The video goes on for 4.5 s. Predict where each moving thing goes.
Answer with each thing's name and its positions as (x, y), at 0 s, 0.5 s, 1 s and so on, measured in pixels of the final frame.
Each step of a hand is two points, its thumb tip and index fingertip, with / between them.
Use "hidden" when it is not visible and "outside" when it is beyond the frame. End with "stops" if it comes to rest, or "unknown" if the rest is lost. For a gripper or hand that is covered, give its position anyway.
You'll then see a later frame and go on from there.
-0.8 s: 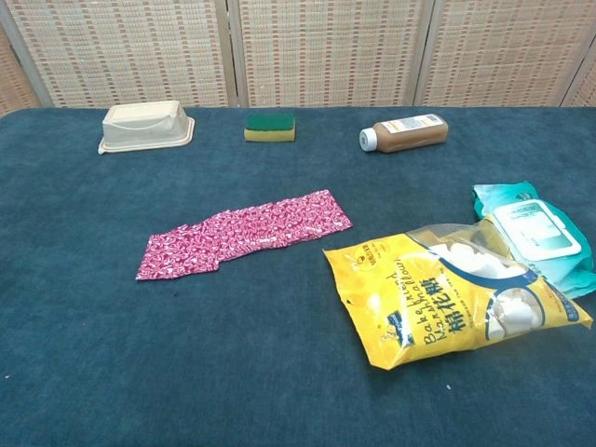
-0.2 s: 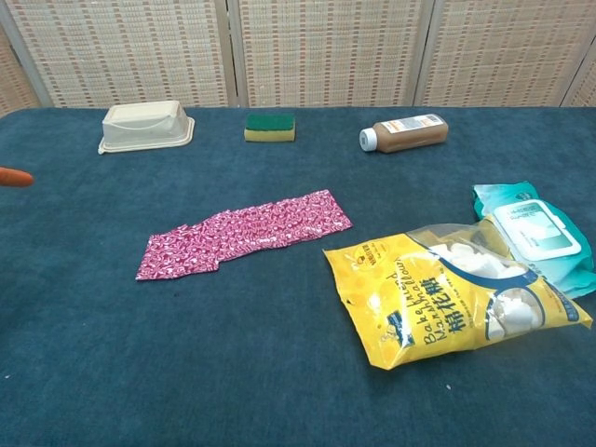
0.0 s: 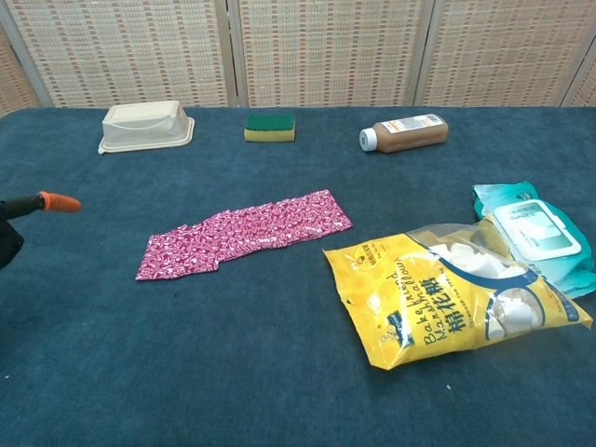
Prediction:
pink patterned packet: (162, 256) (162, 256) (153, 253) (116, 264) (79, 275) hidden hidden hidden (61, 277) (52, 276)
pink patterned packet: (176, 251) (176, 251) (176, 251) (176, 251) (176, 251) (176, 251) (176, 251) (165, 244) (145, 232) (131, 223)
left robot hand: (19, 237)/(80, 206) (82, 268)/(142, 249) (87, 275)/(144, 253) (53, 287)/(112, 265) (31, 269)/(92, 241) (85, 268)/(144, 239) (124, 279)/(180, 253) (117, 278)/(171, 248) (102, 265)/(151, 235) (91, 251)/(138, 226)

